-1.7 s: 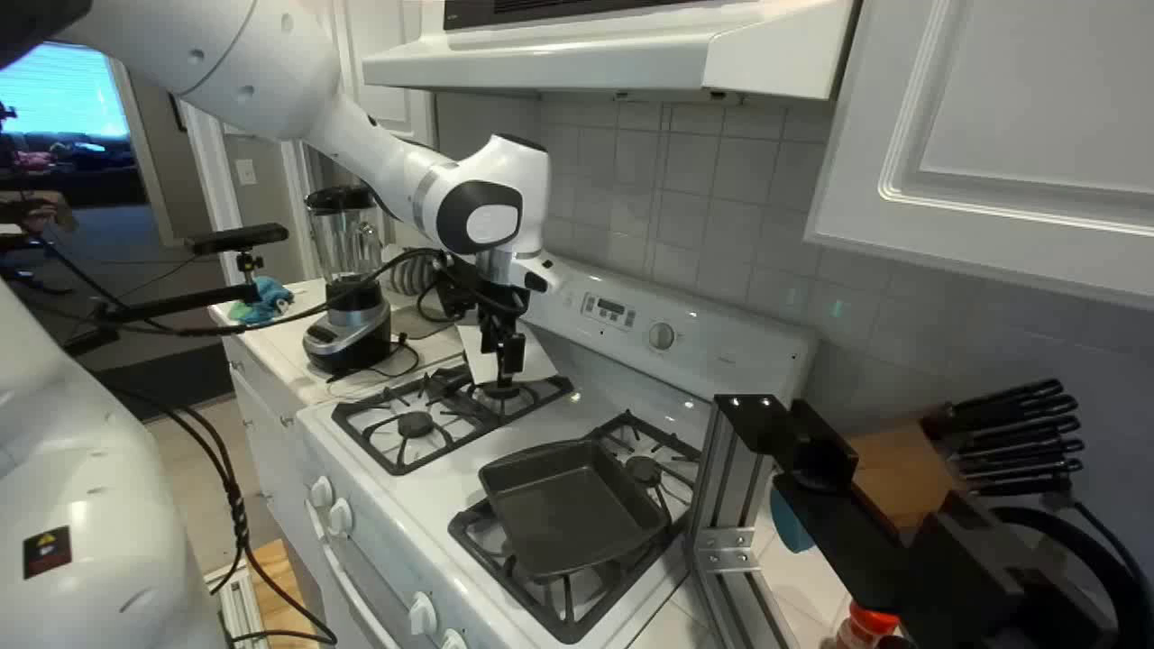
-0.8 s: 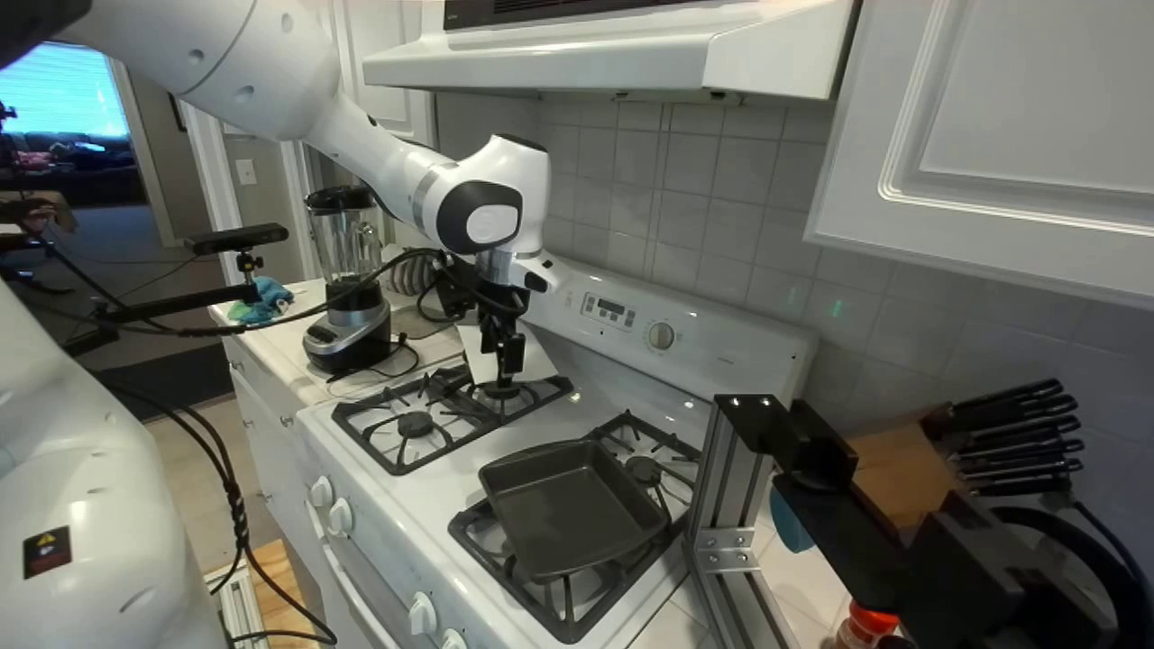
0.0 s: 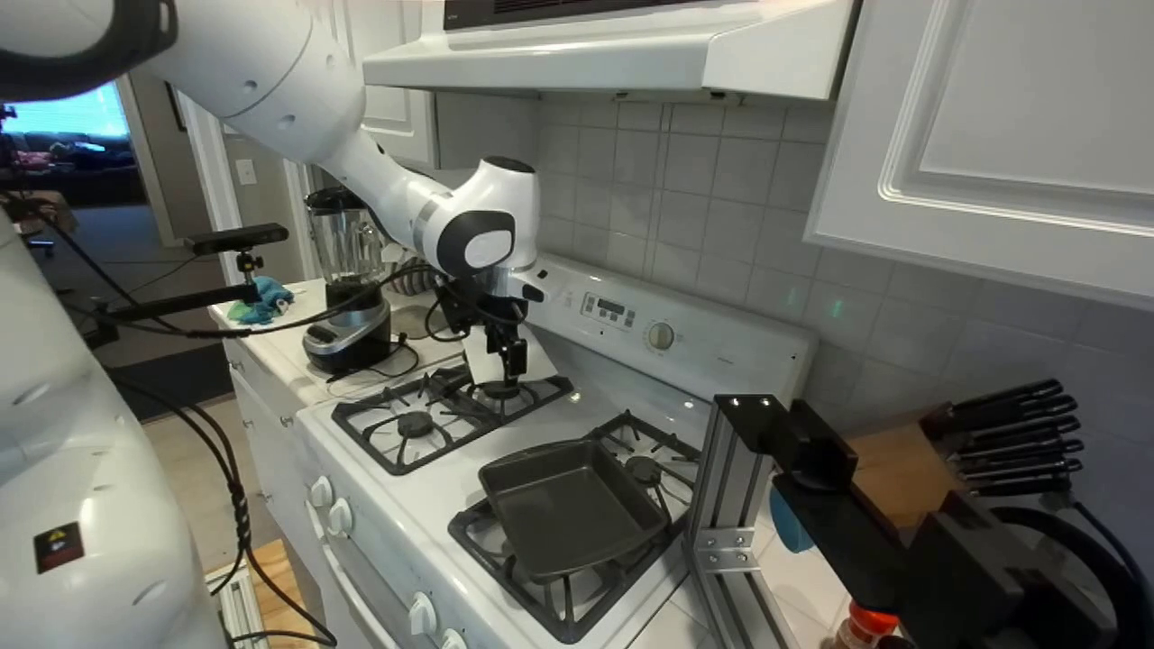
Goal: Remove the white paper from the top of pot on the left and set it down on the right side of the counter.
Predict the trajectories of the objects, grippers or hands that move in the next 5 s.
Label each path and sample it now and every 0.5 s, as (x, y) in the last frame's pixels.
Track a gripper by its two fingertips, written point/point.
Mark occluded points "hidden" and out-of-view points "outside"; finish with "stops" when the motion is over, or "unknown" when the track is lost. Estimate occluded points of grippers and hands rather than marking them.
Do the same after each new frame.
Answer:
white paper sheet: (507, 353) (507, 353) (509, 353) (511, 352) (513, 344) (515, 336) (521, 335) (535, 360) (562, 397) (605, 447) (653, 502)
gripper: (510, 384)/(494, 354) (508, 385)/(493, 355) (499, 387)/(485, 355) (494, 392)/(484, 370) (490, 385)/(489, 381) (493, 365)/(493, 365) (483, 353)/(483, 352) (485, 368)/(485, 368) (521, 374)/(521, 374) (572, 390)/(572, 389) (608, 475)/(608, 474)

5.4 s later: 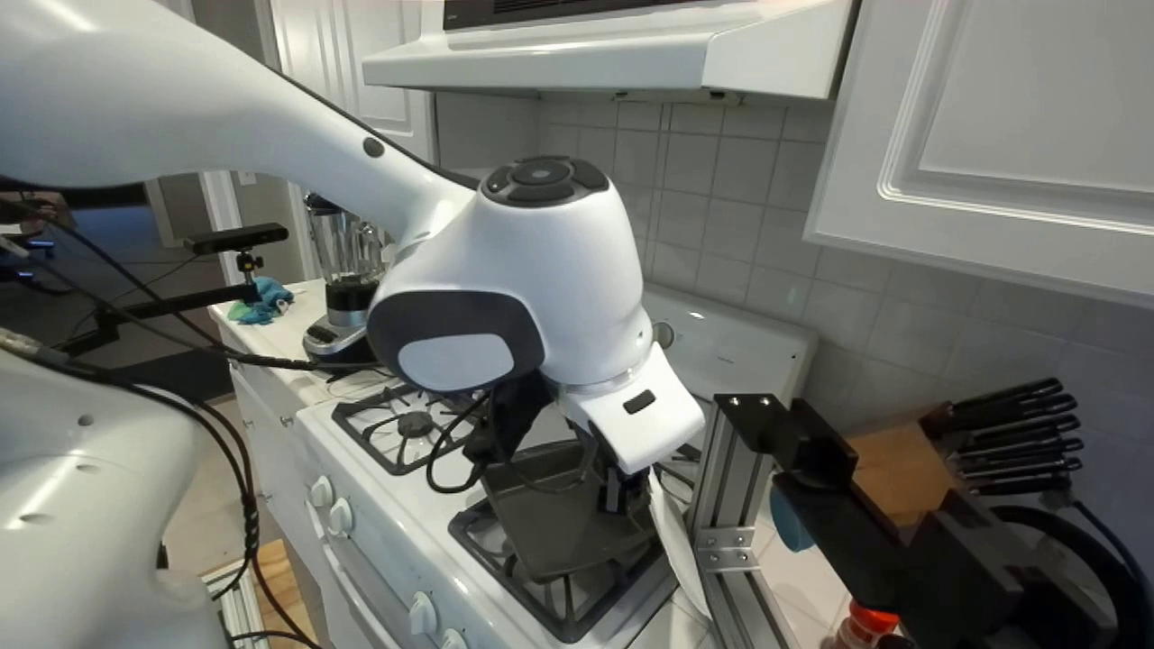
white paper sheet: (676, 537) (694, 572) (700, 576) (704, 578) (687, 595) (664, 615) (657, 609) (657, 595) (664, 586) (676, 581) (690, 578)
gripper: (640, 500)/(640, 500) (699, 498)/(699, 497) (735, 469)/(735, 468) (714, 467)/(714, 467) (669, 502)/(669, 502) (657, 531)/(657, 530) (673, 515)/(673, 515) (673, 507)/(672, 507) (679, 501)/(679, 501) (687, 474)/(686, 474) (683, 454)/(683, 454)

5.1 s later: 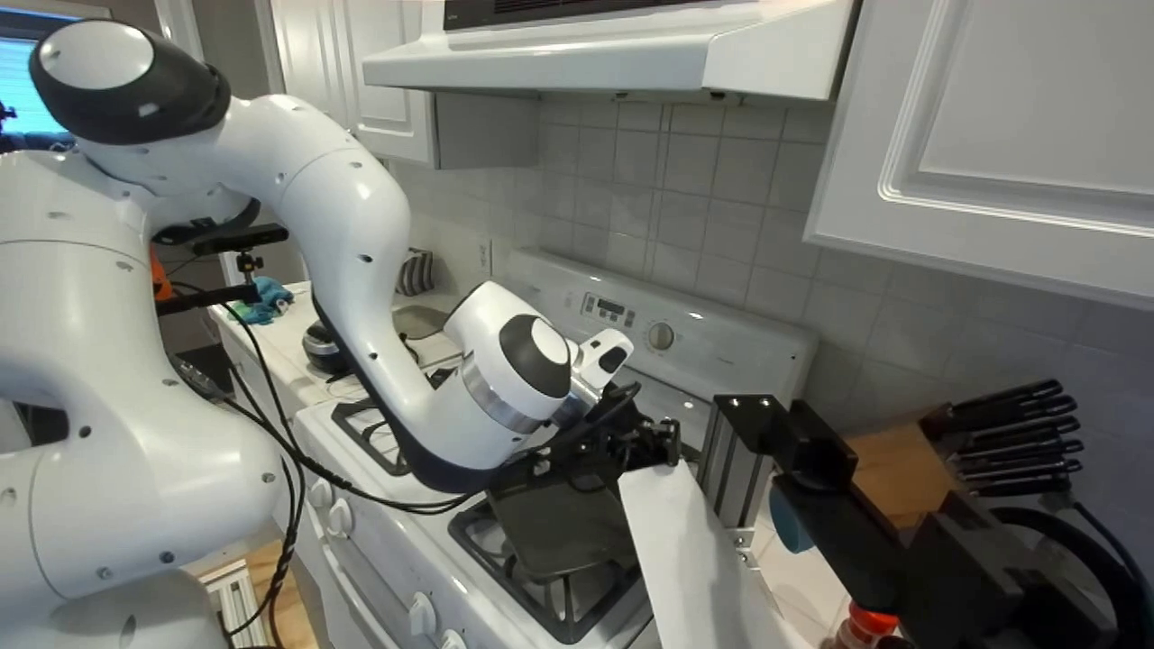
white paper sheet: (694, 577) (691, 631) (693, 636) (695, 629) (698, 622) (706, 628) (714, 634) (718, 636) (719, 636) (734, 632) (737, 626)
gripper: (679, 479)/(679, 479) (641, 569)/(641, 569) (646, 579)/(646, 579) (670, 555)/(669, 555) (679, 556)/(679, 555) (696, 561)/(695, 560) (713, 581)/(712, 581) (722, 583)/(722, 582) (722, 588)/(722, 588) (724, 596)/(722, 588) (718, 596)/(707, 564)

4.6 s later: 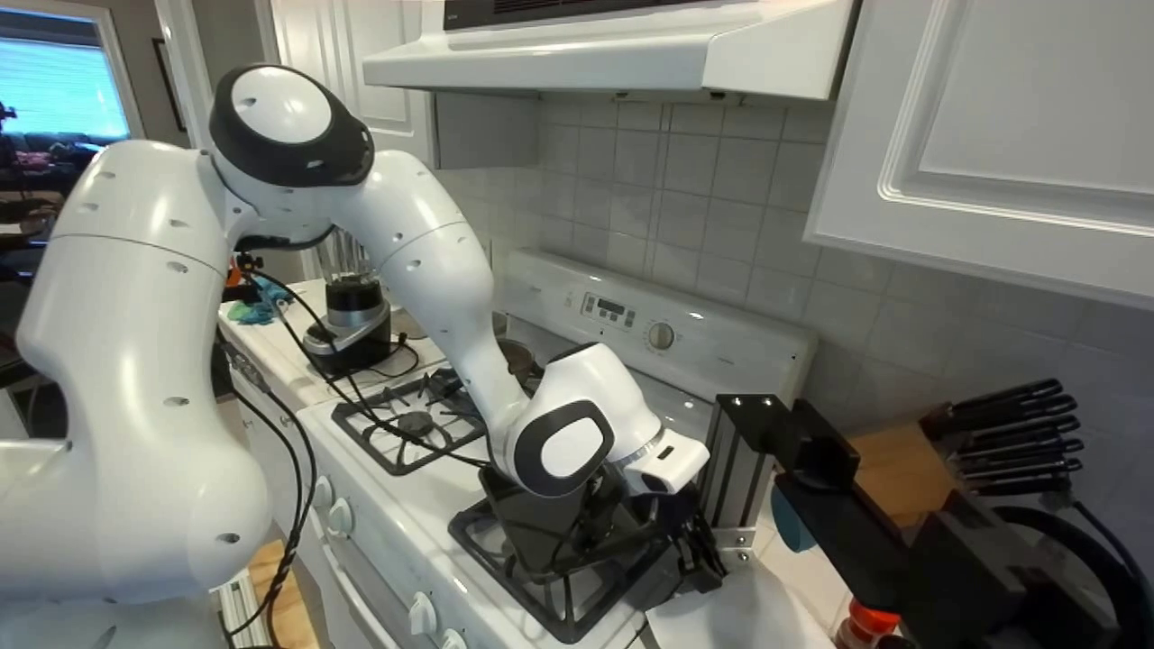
gripper: (725, 599)/(722, 585) (713, 585)/(699, 549) (686, 548)/(663, 507) (670, 533)/(647, 493) (655, 555)/(636, 510) (656, 590)/(636, 535) (636, 618)/(622, 567) outside/(627, 635) outside outside outside

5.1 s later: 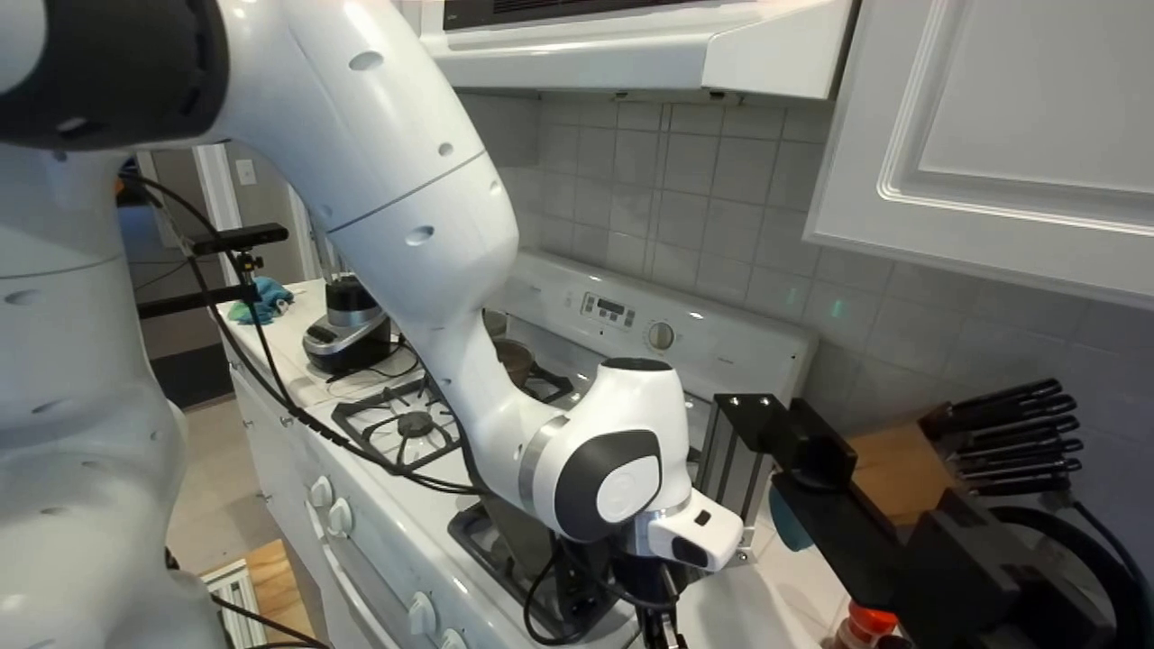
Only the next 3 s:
gripper: outside outside (674, 643)/(673, 643) (608, 616)/(608, 615) (595, 553)/(592, 545) (589, 509)/(570, 476) (558, 484)/(531, 436)

